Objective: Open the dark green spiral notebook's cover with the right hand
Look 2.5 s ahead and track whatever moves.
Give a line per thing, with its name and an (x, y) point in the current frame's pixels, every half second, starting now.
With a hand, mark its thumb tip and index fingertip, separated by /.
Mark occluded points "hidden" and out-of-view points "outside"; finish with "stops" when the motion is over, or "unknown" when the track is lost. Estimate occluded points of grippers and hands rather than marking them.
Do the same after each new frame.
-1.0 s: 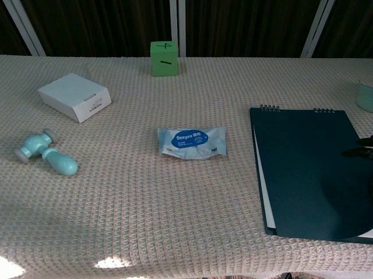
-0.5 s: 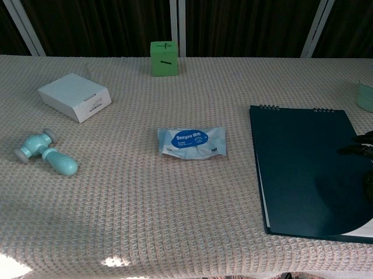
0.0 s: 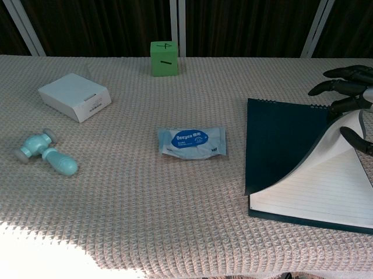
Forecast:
dark green spiral notebook: (309, 166) (307, 125) (308, 118) (305, 119) (303, 148) (303, 148)
black five-fingered robot hand: (342, 129)/(309, 94) (333, 33)/(318, 15) (347, 10)/(340, 2) (343, 2)/(338, 0) (333, 2)/(338, 0) outside

